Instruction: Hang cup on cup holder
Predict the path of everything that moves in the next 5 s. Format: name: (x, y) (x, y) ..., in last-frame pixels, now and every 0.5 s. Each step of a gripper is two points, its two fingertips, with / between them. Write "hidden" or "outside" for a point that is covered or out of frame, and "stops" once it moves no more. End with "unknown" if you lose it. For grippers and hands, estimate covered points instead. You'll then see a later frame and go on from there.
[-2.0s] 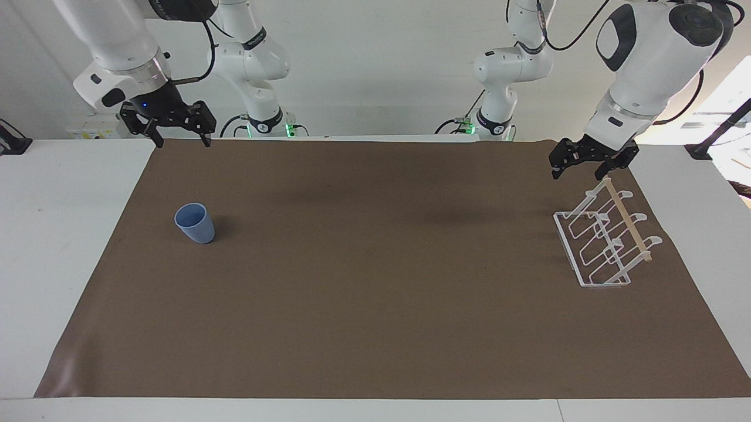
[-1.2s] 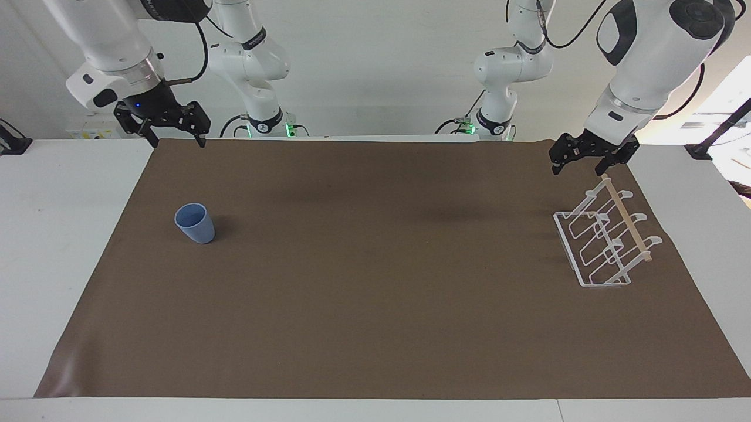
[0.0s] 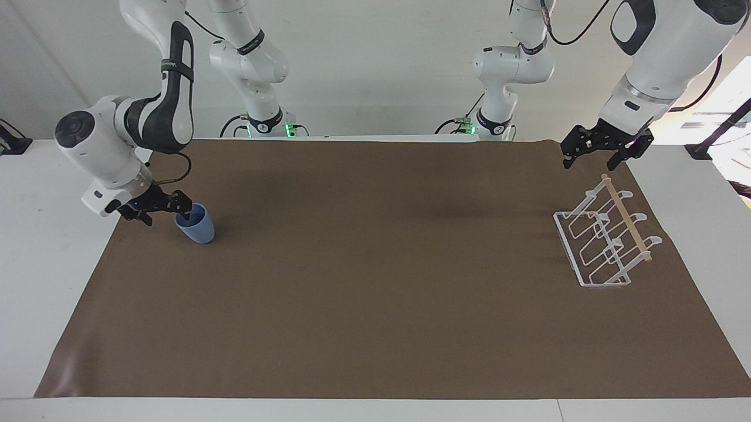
blue cup: (195, 223) (195, 223) (207, 218) (251, 206) (327, 192) (374, 183) (411, 176) (439, 170) (443, 170) (444, 169) (447, 166)
robot's left gripper: (569, 164)/(610, 165) (580, 163)/(621, 164) (573, 163)/(614, 165) (571, 163)/(612, 164) (568, 164)/(608, 164) (549, 171)/(576, 158) (549, 171)/(576, 158) (546, 172)/(571, 157) (535, 174)/(560, 160) (513, 175)/(531, 154) (478, 165)/(484, 138)
robot's right gripper: (153, 223)/(187, 218) (174, 228)/(193, 225) (186, 224)/(187, 224) (243, 216)/(245, 215) (322, 201)/(323, 200) (391, 189)/(392, 188) (422, 179)/(423, 179) (431, 175)/(432, 174) (436, 175)/(437, 174) (436, 175)/(437, 175) (441, 170)/(442, 170)

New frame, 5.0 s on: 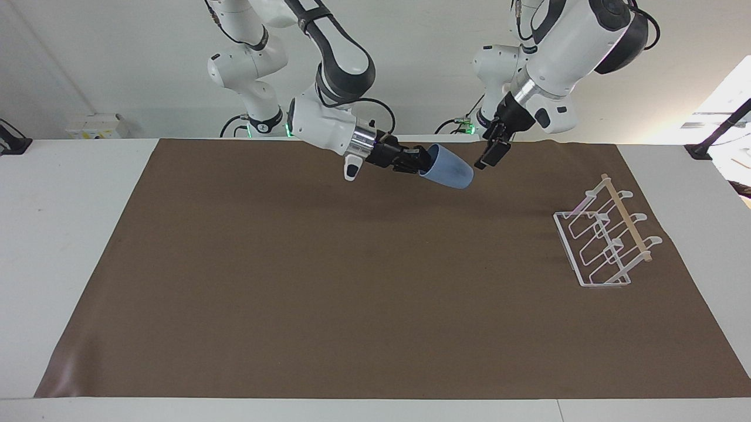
blue cup: (447, 166) (450, 163) (451, 163) (449, 165) (448, 166) (485, 184) (548, 194) (604, 199) (617, 218) (626, 227) (623, 235)
robot's left gripper: (479, 165)/(487, 139) (468, 172)/(470, 144) (452, 182)/(455, 154) (446, 181)/(449, 159) (445, 181)/(449, 160) (479, 199)/(483, 178) (544, 207)/(552, 183) (606, 216)/(608, 185) (622, 236)/(617, 206) (636, 242)/(629, 213) (634, 251)/(628, 221)
robot's right gripper: (440, 171)/(441, 171) (444, 167)/(445, 167) (444, 168)/(445, 167) (442, 170)/(443, 170) (433, 173)/(445, 167) (377, 181)/(392, 168) (282, 206)/(310, 198) (184, 179)/(224, 180) (142, 136)/(187, 141) (145, 142)/(189, 147) (149, 140)/(194, 144)

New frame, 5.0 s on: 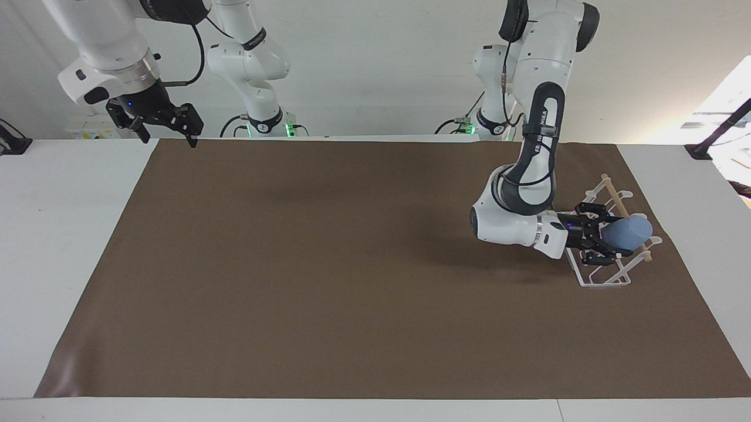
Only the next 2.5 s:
blue cup: (625, 233) (603, 254) stops
robot's left gripper: (633, 250)/(627, 221) (637, 253)/(629, 218) (646, 233)/(639, 196) (634, 216)/(648, 181) (585, 185)/(618, 168) (572, 163)/(612, 160)

